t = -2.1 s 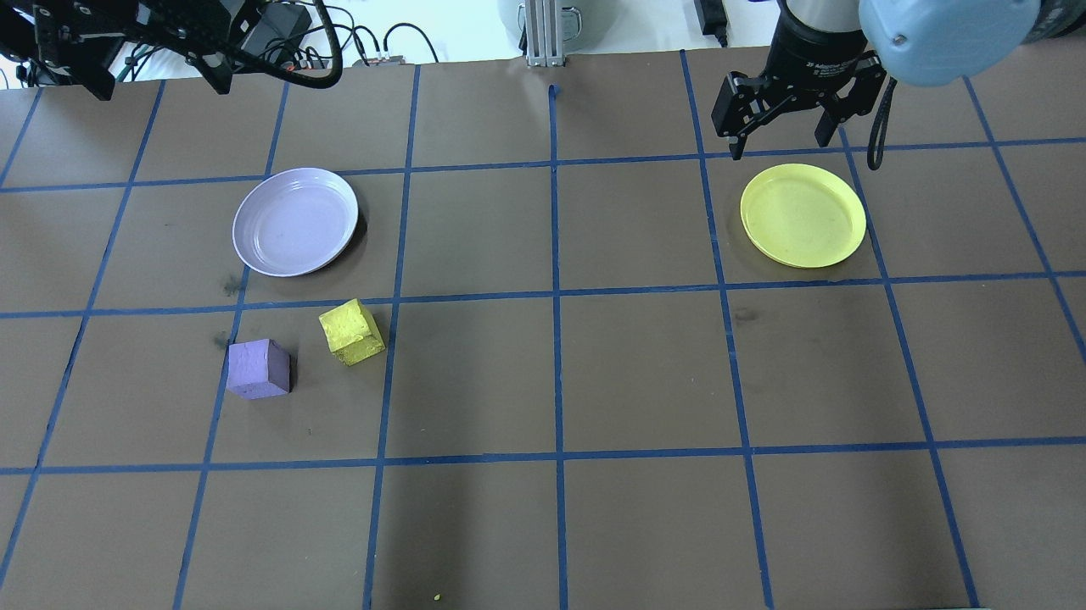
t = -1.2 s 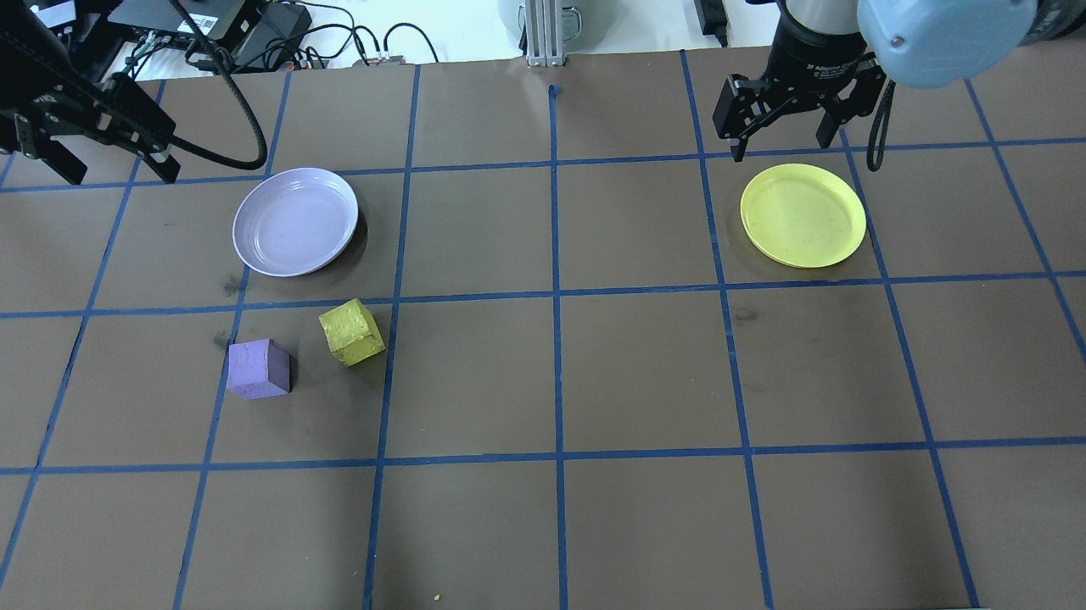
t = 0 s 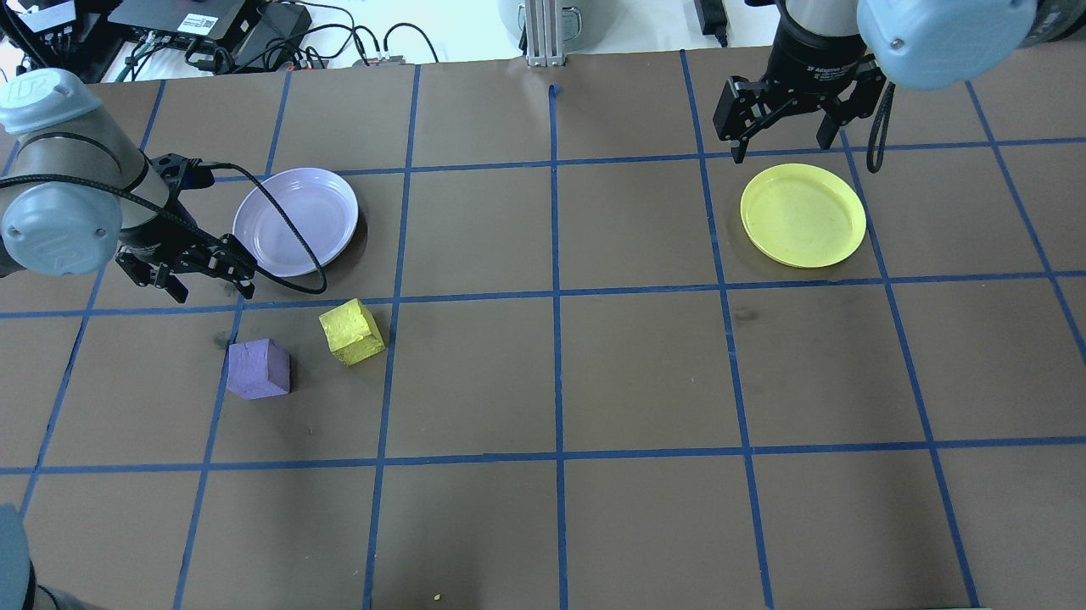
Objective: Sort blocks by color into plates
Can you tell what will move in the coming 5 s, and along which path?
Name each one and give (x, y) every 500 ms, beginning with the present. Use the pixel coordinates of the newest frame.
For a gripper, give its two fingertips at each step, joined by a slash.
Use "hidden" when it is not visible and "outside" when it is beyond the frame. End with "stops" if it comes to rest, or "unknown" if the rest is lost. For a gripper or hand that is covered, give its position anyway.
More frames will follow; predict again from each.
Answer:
purple block: (258, 368) (258, 368) (258, 368) (258, 368) (254, 368) (220, 323) (229, 231) (273, 218) (281, 215) (289, 211) (292, 210)
robot's left gripper: (185, 298)/(248, 294) (205, 332)/(267, 324) (217, 349)/(276, 342) (247, 366)/(264, 364) (253, 374)/(264, 373) (213, 327)/(225, 326) (228, 228)/(244, 228) (265, 220)/(291, 220) (251, 210)/(302, 210) (246, 200)/(299, 200) (250, 174)/(311, 173)

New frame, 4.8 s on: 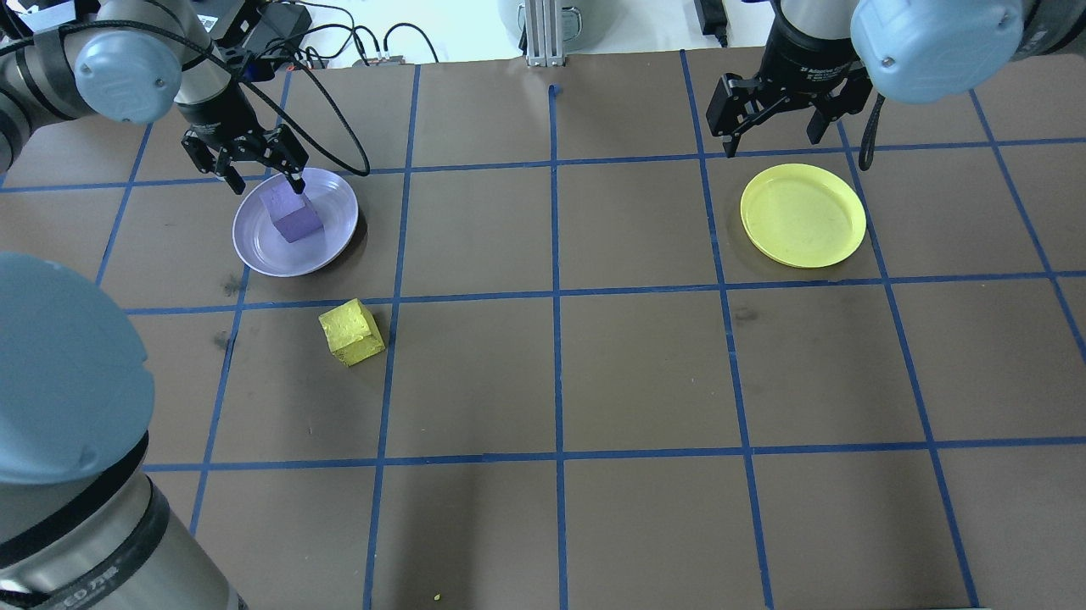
yellow block: (351, 330) (351, 330) (351, 330) (351, 330) (351, 330) (352, 330) (399, 324) (499, 332) (575, 347) (608, 352) (610, 347)
robot's left gripper: (244, 190)/(299, 190) (280, 210)/(343, 197) (306, 293)/(366, 272) (313, 323)/(372, 301) (337, 334)/(365, 325) (351, 328)/(352, 328) (390, 324)/(390, 324) (505, 330)/(505, 330) (592, 345)/(592, 345) (593, 355)/(628, 355) (580, 342)/(645, 342)

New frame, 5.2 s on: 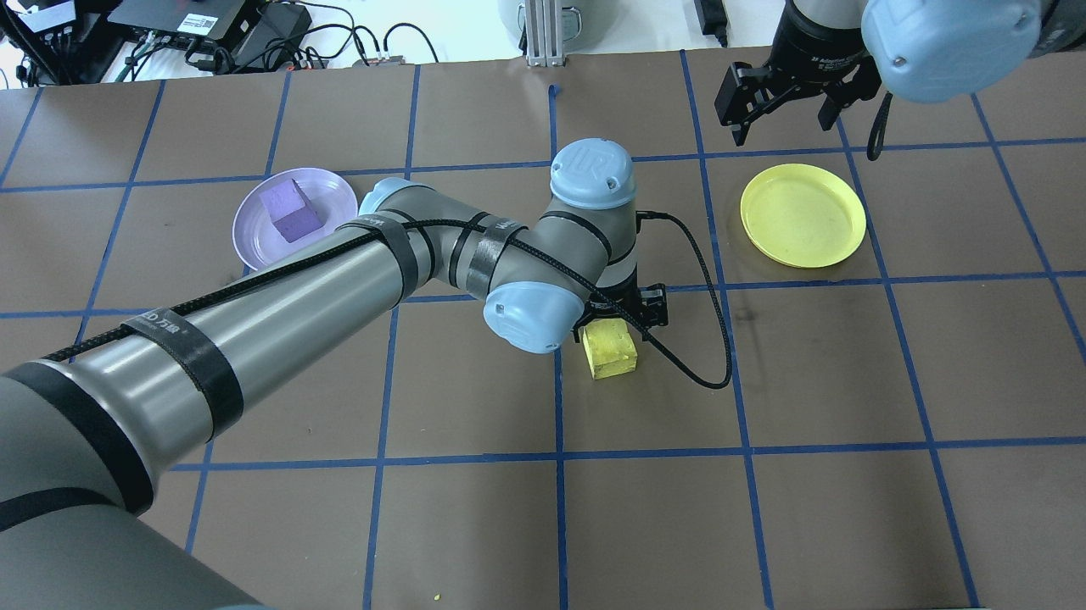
robot's left gripper: (581, 340)/(645, 339) (562, 310)/(627, 309) (391, 241)/(461, 241) (235, 192)/(328, 190) (218, 160)/(318, 154) (205, 159)/(309, 154) (201, 161)/(305, 155) (166, 164)/(274, 164) (168, 154)/(276, 153) (170, 140)/(278, 141) (179, 158)/(284, 163)
robot's right gripper: (740, 138)/(821, 125) (740, 141)/(821, 127) (744, 153)/(824, 140) (714, 176)/(790, 162) (635, 226)/(704, 205) (614, 266)/(679, 242) (616, 299)/(679, 277) (578, 319)/(639, 300) (578, 338)/(637, 319) (578, 354)/(635, 336) (604, 359)/(605, 359)

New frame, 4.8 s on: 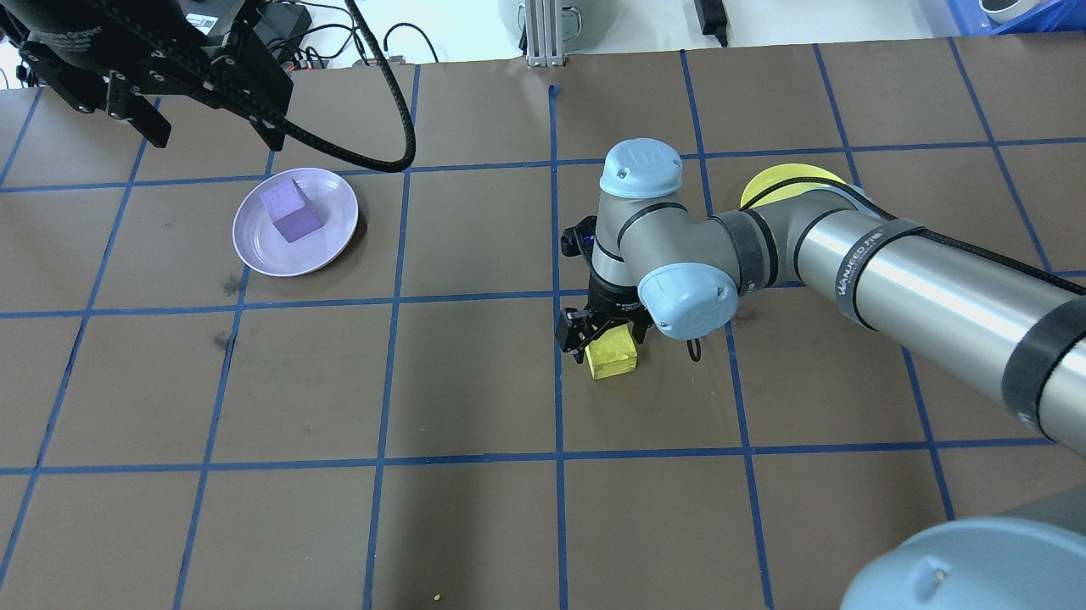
yellow block: (609, 346) (610, 342) (625, 300) (688, 223) (771, 179) (821, 174) (822, 192) (810, 194) (794, 195) stops
robot's left gripper: (170, 141)/(277, 145) (184, 165)/(288, 168) (182, 180)/(287, 179) (186, 180)/(288, 179) (173, 153)/(276, 153) (181, 161)/(284, 159) (190, 165)/(292, 161) stops
robot's right gripper: (593, 360)/(617, 352) (602, 356)/(602, 356) (605, 318)/(605, 318) (678, 225)/(678, 225) (766, 179)/(766, 179) (812, 170)/(812, 170) (795, 210)/(825, 199) (786, 196)/(841, 177) (800, 163)/(860, 142) (801, 138)/(878, 133) (810, 137)/(896, 133)

